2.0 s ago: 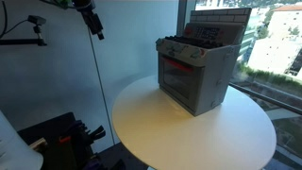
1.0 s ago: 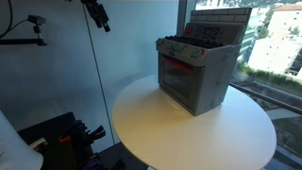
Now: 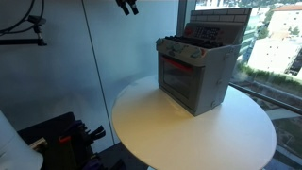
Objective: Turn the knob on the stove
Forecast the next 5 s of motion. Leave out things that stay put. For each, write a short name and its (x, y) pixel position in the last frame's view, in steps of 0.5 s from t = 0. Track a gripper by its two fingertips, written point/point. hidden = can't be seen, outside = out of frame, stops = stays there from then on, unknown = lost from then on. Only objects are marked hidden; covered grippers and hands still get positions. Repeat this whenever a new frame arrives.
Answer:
gripper: (137, 14)/(129, 15) (147, 18)/(139, 18) (150, 18)/(142, 18) (151, 24)/(144, 23) (151, 35)/(144, 32) (153, 40)/(147, 35) (156, 43)/(148, 38) (157, 43)/(149, 38) (159, 43)/(151, 38) stops

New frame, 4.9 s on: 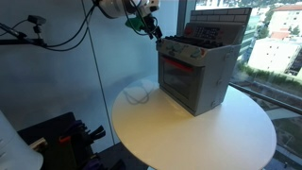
gripper: (160, 43)/(153, 39) (161, 43)/(155, 40) (161, 43)/(155, 40) (161, 42)/(155, 40) (161, 42)/(157, 41) (160, 41)/(159, 41) stops

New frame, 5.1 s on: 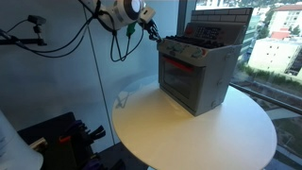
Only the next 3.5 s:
gripper: (160, 42)/(160, 40) (160, 41)/(160, 40) (162, 35)/(163, 27) (154, 37)/(153, 27) (144, 37)/(143, 29) (138, 32)/(137, 26) (128, 30)/(126, 27) (114, 26)/(113, 25)

